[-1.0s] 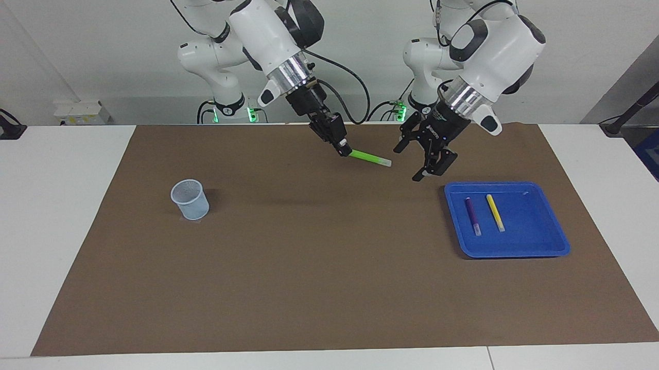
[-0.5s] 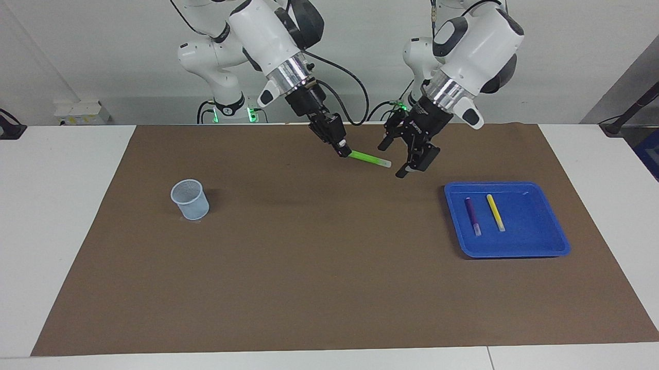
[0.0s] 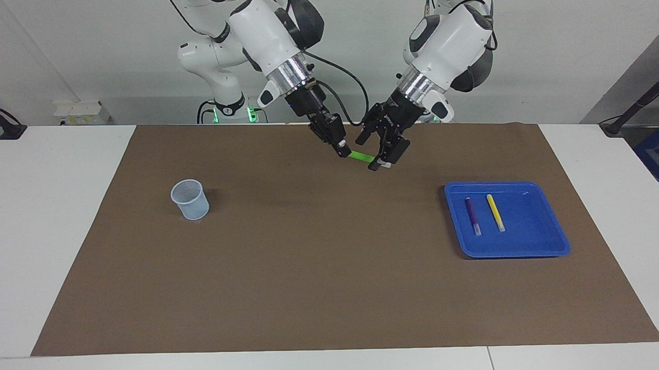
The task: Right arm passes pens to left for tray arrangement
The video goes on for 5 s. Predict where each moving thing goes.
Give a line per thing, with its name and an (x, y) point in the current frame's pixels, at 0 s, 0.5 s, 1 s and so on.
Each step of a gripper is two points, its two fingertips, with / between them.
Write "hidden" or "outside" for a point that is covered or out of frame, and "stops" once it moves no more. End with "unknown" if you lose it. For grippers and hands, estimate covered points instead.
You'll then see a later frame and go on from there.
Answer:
green pen: (367, 157) (367, 157) (366, 158) (366, 156) (367, 156) (376, 156) (390, 156) (438, 153) (482, 151) (508, 161) (518, 180)
robot's left gripper: (372, 169)/(359, 145) (366, 170)/(354, 149) (362, 166)/(355, 153) (364, 164)/(361, 160) (363, 164)/(361, 160) (366, 164)/(364, 160) (386, 162)/(386, 159) (434, 157)/(437, 155) (477, 154)/(481, 153) (506, 161)/(511, 162) (513, 182)/(518, 182)
robot's right gripper: (344, 155)/(347, 155) (344, 155)/(347, 155) (344, 155)/(347, 156) (344, 155)/(348, 155) (344, 155)/(347, 155) (332, 155)/(344, 155) (283, 167)/(309, 165) (253, 166)/(282, 164) (220, 159)/(254, 157) (199, 148)/(234, 146) (184, 135)/(221, 133)

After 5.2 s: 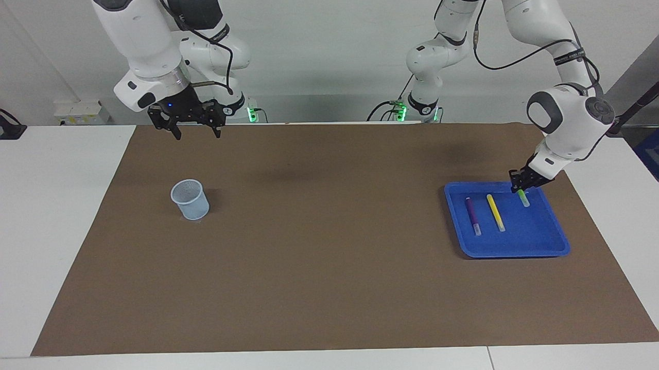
green pen: (520, 189) (519, 201) (517, 210) stops
robot's left gripper: (515, 191)/(519, 191) (514, 204)/(518, 204) (512, 213)/(517, 213) (504, 214)/(525, 213) (510, 209)/(536, 208) (512, 191)/(540, 187) (507, 164)/(537, 159) (503, 133)/(535, 128) (506, 107)/(538, 103) (506, 111)/(538, 106) (495, 123)/(526, 118)

